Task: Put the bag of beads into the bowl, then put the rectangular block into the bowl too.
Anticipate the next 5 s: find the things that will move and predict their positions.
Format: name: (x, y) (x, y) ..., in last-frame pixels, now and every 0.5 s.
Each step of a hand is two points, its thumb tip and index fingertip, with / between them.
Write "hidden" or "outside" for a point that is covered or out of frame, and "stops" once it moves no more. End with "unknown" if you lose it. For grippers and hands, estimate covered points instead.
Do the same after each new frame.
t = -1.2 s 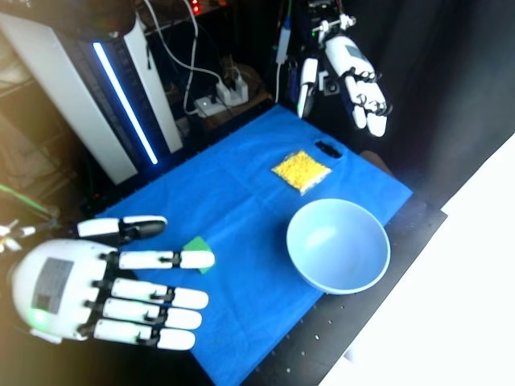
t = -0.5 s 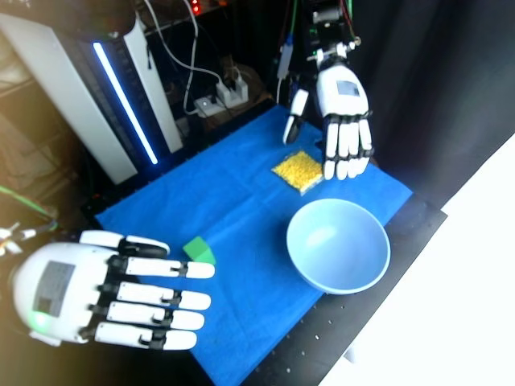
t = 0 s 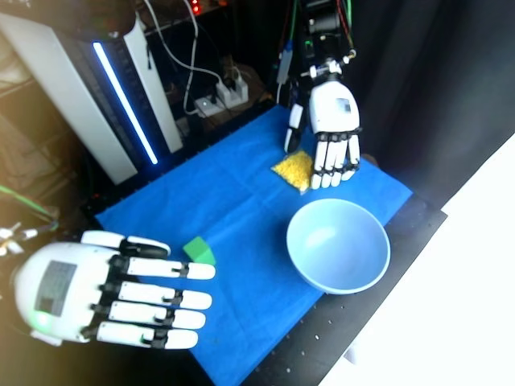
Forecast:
bag of yellow beads: (300, 170) (303, 157) (322, 155) (326, 207) (330, 236) (332, 254) stops
green rectangular block: (200, 254) (200, 254) (200, 254) (200, 254) (200, 254) (199, 253) (199, 251) (199, 249) (206, 244) (217, 238) hidden
left robot hand: (168, 251)/(213, 272) (170, 248)/(214, 272) (170, 251)/(215, 274) (173, 254)/(217, 277) (175, 256)/(218, 279) (179, 253)/(221, 277) (185, 245)/(226, 267) (191, 237)/(231, 257) (201, 230)/(238, 243) (214, 224)/(245, 227) (259, 219)/(285, 218)
right robot hand: (289, 150)/(315, 187) (300, 146)/(316, 163) (320, 142)/(340, 153) (327, 185)/(353, 204) (312, 176)/(373, 210) (299, 162)/(379, 201) (290, 143)/(361, 172) (282, 123)/(344, 142) (277, 117)/(335, 132) (275, 118)/(331, 135) (273, 121)/(330, 140)

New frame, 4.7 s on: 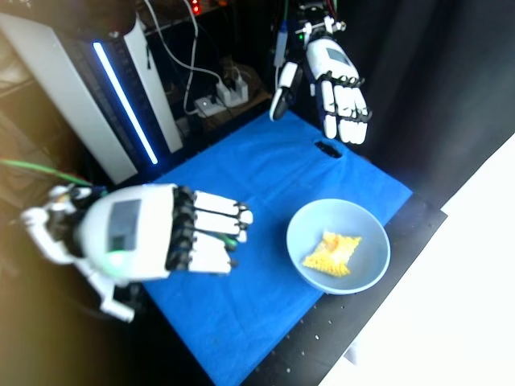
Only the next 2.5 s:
green rectangular block: (221, 235) hidden hidden hidden hidden (311, 248)
left robot hand: (219, 221)/(248, 220) (285, 218)/(310, 217) (332, 210)/(363, 208) (303, 180)/(379, 179) (251, 168)/(332, 170) (201, 177)/(247, 183)
right robot hand: (274, 119)/(330, 137) (273, 122)/(331, 143) (273, 124)/(332, 146) (274, 124)/(334, 142) (273, 117)/(338, 130) (271, 109)/(343, 114)

